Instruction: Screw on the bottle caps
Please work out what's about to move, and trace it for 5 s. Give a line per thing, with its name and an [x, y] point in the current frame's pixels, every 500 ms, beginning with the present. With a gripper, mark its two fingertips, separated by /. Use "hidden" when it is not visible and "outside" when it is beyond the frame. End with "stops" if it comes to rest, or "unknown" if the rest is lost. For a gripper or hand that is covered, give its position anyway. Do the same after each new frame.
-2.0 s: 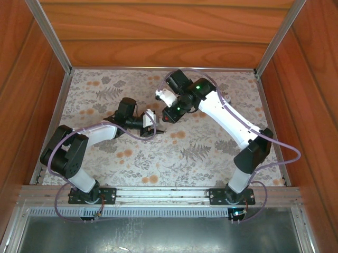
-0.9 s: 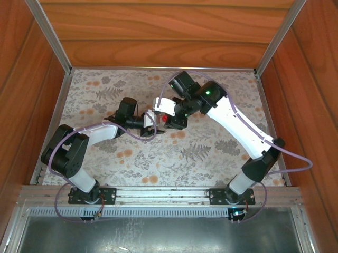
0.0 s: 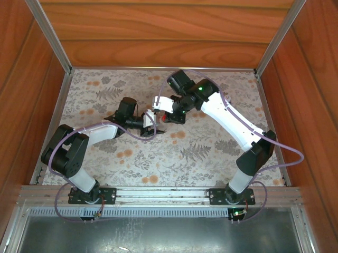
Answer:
red bottle cap: [164, 118] [164, 118] [164, 116] [164, 114] [161, 99] [160, 90] [160, 90] [161, 87] [163, 84] [158, 78] [155, 82]
clear bottle with red label: [161, 125] [161, 125] [161, 124] [161, 123] [160, 114] [160, 109] [160, 109] [159, 106] [157, 97] [155, 93] [156, 100]
robot's left gripper: [164, 121]/[164, 132] [164, 121]/[164, 132] [164, 120]/[164, 131] [164, 119]/[164, 130] [166, 104]/[165, 114] [167, 105]/[165, 115] [166, 105]/[165, 115] [166, 102]/[166, 112] [160, 87]/[166, 95] [156, 83]/[162, 92] [163, 97]/[163, 107]
robot's right gripper: [166, 122]/[167, 115] [165, 120]/[168, 116] [163, 118]/[168, 117] [164, 112]/[172, 103] [162, 91]/[170, 80] [159, 90]/[163, 81] [157, 90]/[160, 83] [157, 89]/[159, 84] [157, 76]/[162, 73] [156, 75]/[167, 71] [158, 84]/[163, 75]

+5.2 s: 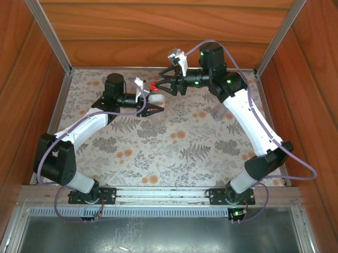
red bottle cap: [155, 85] [155, 86] [157, 81] [161, 82] [160, 85] [159, 89] [159, 90] [160, 89] [161, 87] [160, 93] [160, 92]
clear bottle with red label: [157, 104] [157, 103] [156, 98] [155, 94] [157, 102] [158, 106] [158, 107] [157, 105] [156, 102] [158, 110] [157, 111]
robot's left gripper: [164, 99]/[163, 109] [164, 100]/[164, 110] [163, 96]/[165, 105] [158, 87]/[164, 95] [162, 94]/[165, 103] [165, 103]/[164, 113] [165, 104]/[163, 114] [162, 92]/[166, 101] [158, 97]/[162, 106] [165, 106]/[163, 116] [165, 108]/[162, 118]
robot's right gripper: [156, 85]/[160, 76] [153, 87]/[155, 80] [152, 84]/[155, 80] [157, 75]/[163, 74] [155, 75]/[166, 69] [154, 89]/[159, 79] [154, 90]/[156, 86] [159, 80]/[164, 78] [158, 83]/[169, 80] [156, 88]/[161, 78] [156, 93]/[158, 87]

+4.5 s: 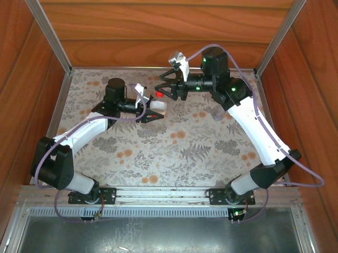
red bottle cap: [160, 93] [160, 92] [162, 85] [163, 84] [160, 88] [158, 90] [158, 89] [160, 88] [161, 88] stops
clear bottle with red label: [158, 110] [157, 111] [157, 104] [154, 96] [156, 102] [157, 108] [157, 109] [153, 102] [153, 100] [156, 106] [158, 108]
robot's left gripper: [165, 106]/[163, 116] [165, 108]/[162, 118] [164, 100]/[165, 110] [156, 88]/[162, 96] [161, 98]/[163, 107] [164, 105]/[163, 114] [164, 106]/[163, 115] [161, 92]/[165, 100] [153, 95]/[158, 102] [161, 103]/[162, 112] [162, 104]/[162, 113]
robot's right gripper: [156, 88]/[160, 78] [156, 94]/[158, 87] [157, 87]/[159, 83] [159, 75]/[165, 75] [161, 73]/[171, 67] [154, 88]/[159, 79] [155, 91]/[157, 88] [156, 80]/[161, 78] [158, 81]/[164, 81] [159, 72]/[170, 64] [154, 92]/[160, 83]

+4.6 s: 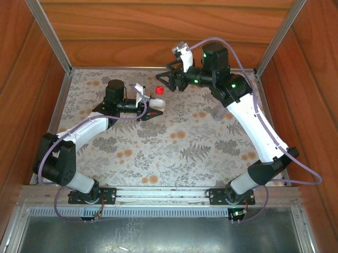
red bottle cap: [160, 90] [161, 91] [163, 91] [166, 89] [171, 84] [170, 85] [167, 83] stops
clear bottle with red label: [157, 108] [159, 108] [160, 108] [165, 106] [169, 98] [169, 99] [166, 97] stops
robot's left gripper: [162, 103]/[162, 112] [162, 104]/[162, 113] [162, 103]/[162, 115] [157, 97]/[161, 115] [148, 101]/[155, 118] [147, 100]/[155, 117] [145, 100]/[154, 116] [141, 98]/[151, 113] [100, 92]/[119, 98] [85, 106]/[105, 106] [80, 111]/[99, 111]
robot's right gripper: [157, 76]/[167, 67] [154, 93]/[159, 85] [155, 91]/[158, 88] [161, 89]/[165, 85] [165, 82]/[170, 80] [165, 84]/[170, 82] [160, 82]/[167, 79] [164, 83]/[180, 75] [197, 100]/[217, 96] [207, 113]/[227, 112] [212, 114]/[231, 114]

